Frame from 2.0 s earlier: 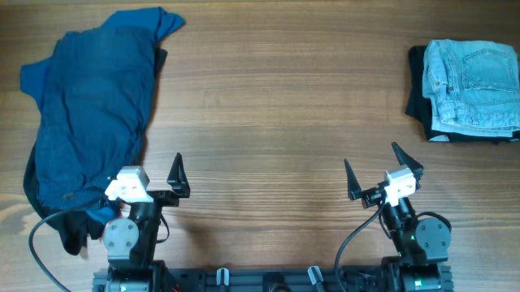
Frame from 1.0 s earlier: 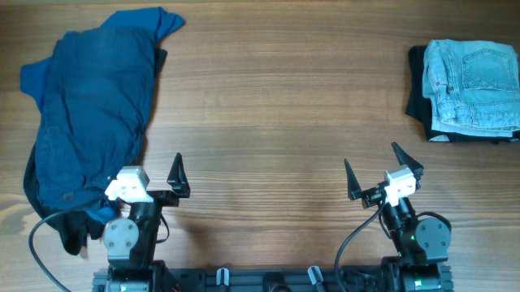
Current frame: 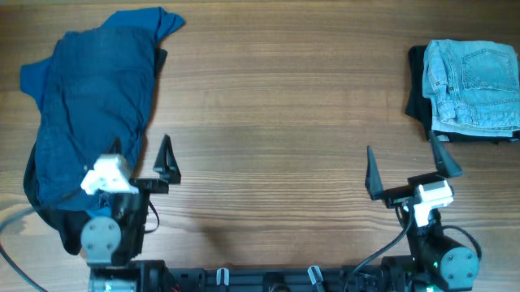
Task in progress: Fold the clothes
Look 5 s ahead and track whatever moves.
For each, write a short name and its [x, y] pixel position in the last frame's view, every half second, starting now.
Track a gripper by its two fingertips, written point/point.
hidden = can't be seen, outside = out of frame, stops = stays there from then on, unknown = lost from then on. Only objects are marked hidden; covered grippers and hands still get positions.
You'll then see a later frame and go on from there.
robot's left gripper: [119, 134]/[165, 134] [116, 89]/[162, 81] [141, 112]/[182, 108] [148, 96]/[187, 89] [111, 117]/[152, 107] [105, 138]/[134, 126] [122, 133]/[122, 133] [110, 69]/[110, 68] [125, 132]/[155, 122] [119, 136]/[149, 127] [120, 139]/[143, 132]
robot's right gripper: [373, 145]/[430, 130] [395, 74]/[449, 73] [386, 90]/[411, 110] [368, 53]/[404, 70] [355, 60]/[384, 81] [348, 64]/[377, 84] [348, 67]/[376, 87] [347, 70]/[376, 90] stops

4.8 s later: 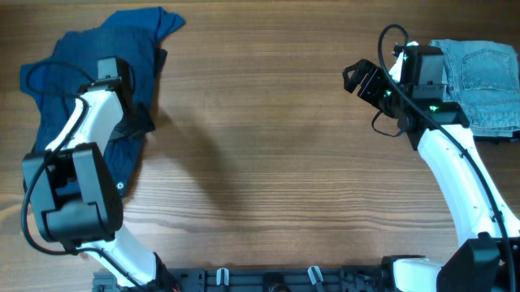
dark blue shorts: [94, 114] [94, 114] [107, 118] [215, 90] [273, 75] [265, 90] [252, 102] [249, 103] stops
robot's left gripper: [119, 137]/[145, 129] [128, 137]/[129, 137] [128, 88]/[129, 88] [236, 46]/[237, 46] [264, 43]/[264, 43] [268, 33]/[283, 36] [231, 65]/[247, 64] [234, 89]/[251, 91] [231, 93]/[249, 95] stops
robot's right gripper: [346, 72]/[376, 90] [346, 72]/[376, 90] [346, 70]/[377, 87] [346, 72]/[377, 90] [343, 77]/[370, 95] [342, 83]/[368, 101] [294, 118]/[321, 122] [279, 117]/[304, 122] [269, 138]/[288, 144] [275, 132]/[294, 139] [275, 138]/[284, 141]

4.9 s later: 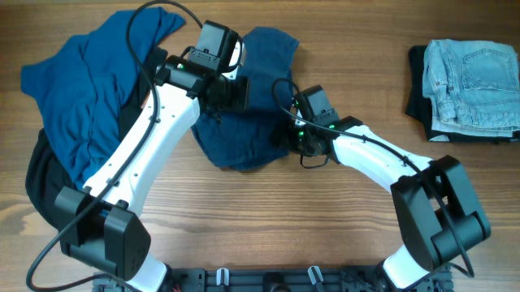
dark blue shorts: [245, 104] [244, 101] [252, 98] [265, 96] [268, 96] [268, 96] [263, 94] [252, 89] [255, 93] [251, 96] [245, 97]
robot's left gripper: [230, 95]/[248, 97] [228, 94]/[246, 97] [216, 89]/[227, 90] [212, 75]/[238, 77] [298, 72]/[320, 89] [332, 100]/[350, 125] [329, 98]/[340, 113] [313, 78]/[313, 78] [277, 27]/[277, 27] [224, 10]/[224, 10] [224, 11]/[225, 11]
robot's right gripper: [271, 138]/[287, 142] [265, 144]/[265, 144] [296, 60]/[297, 60] [330, 37]/[336, 40] [387, 49]/[413, 73] [392, 54]/[419, 79] [392, 54]/[419, 79] [391, 54]/[418, 79] [344, 70]/[368, 89] [324, 78]/[343, 88] [305, 94]/[330, 99]

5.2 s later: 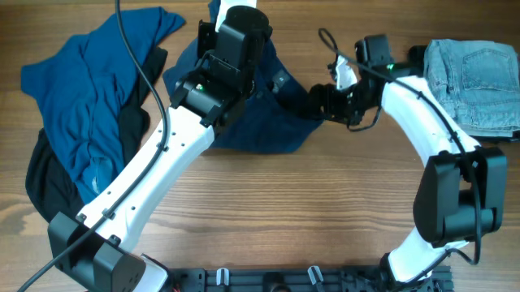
dark blue shorts: [245, 97] [243, 98] [256, 76] [276, 81] [254, 90] [200, 103] [187, 118] [185, 128] [188, 129] [192, 127] [244, 108]
robot's left gripper: [224, 11]/[225, 11] [225, 11]/[225, 11] outside [157, 9]/[157, 9] outside outside outside outside outside stops
robot's right gripper: [301, 110]/[326, 117] [300, 126]/[315, 130] [350, 74]/[350, 74] [416, 37]/[417, 37] outside outside [318, 41]/[336, 41] [264, 88]/[283, 86] [261, 70]/[282, 71] [258, 96]/[259, 96] [347, 50]/[348, 50]

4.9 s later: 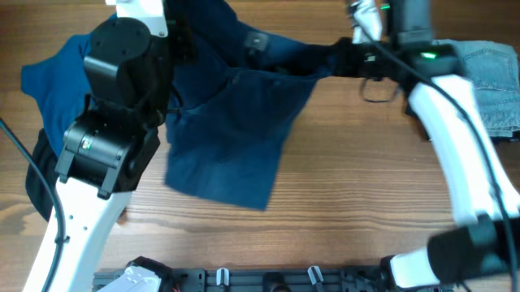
dark blue shorts: [236, 104] [276, 124] [292, 130] [295, 123] [291, 114] [290, 113] [290, 113] [290, 113] [289, 113] [288, 114] [285, 120]
robot's left gripper: outside [163, 51]/[164, 51] [192, 59]/[192, 59] [216, 37]/[216, 37] [193, 18]/[233, 5] [173, 86]/[218, 79] [162, 151]/[198, 137] [174, 154]/[197, 143] [182, 145]/[183, 144] [168, 162]/[168, 162] [163, 186]/[173, 177]
robot's right gripper: [322, 57]/[323, 57] [408, 85]/[409, 85] [402, 66]/[402, 66] [356, 34]/[356, 34] [333, 2]/[369, 6] [321, 77]/[360, 82] [296, 82]/[333, 80] [298, 77]/[335, 74] stops

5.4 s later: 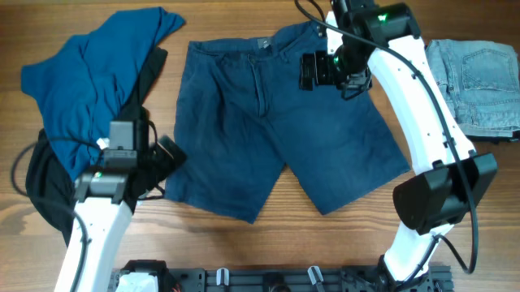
dark blue shorts: [284, 122] [284, 122] [284, 122] [286, 119] [293, 110] [299, 105] [299, 105] [299, 105] [297, 101] [299, 98] [301, 96]
robot's left gripper: [148, 181]/[178, 152] [139, 152]/[171, 126] [141, 152]/[174, 127] [143, 151]/[175, 125] [144, 145]/[175, 120] [140, 128]/[175, 109] [107, 132]/[142, 109] stops
robot's right gripper: [301, 85]/[340, 86] [329, 135]/[329, 135] [330, 128]/[330, 128] [338, 97]/[345, 99] [335, 64]/[358, 67] [306, 80]/[340, 85] [284, 121]/[313, 122] [311, 166]/[311, 166] [330, 119]/[330, 119] [336, 90]/[336, 90] [361, 135]/[361, 135]

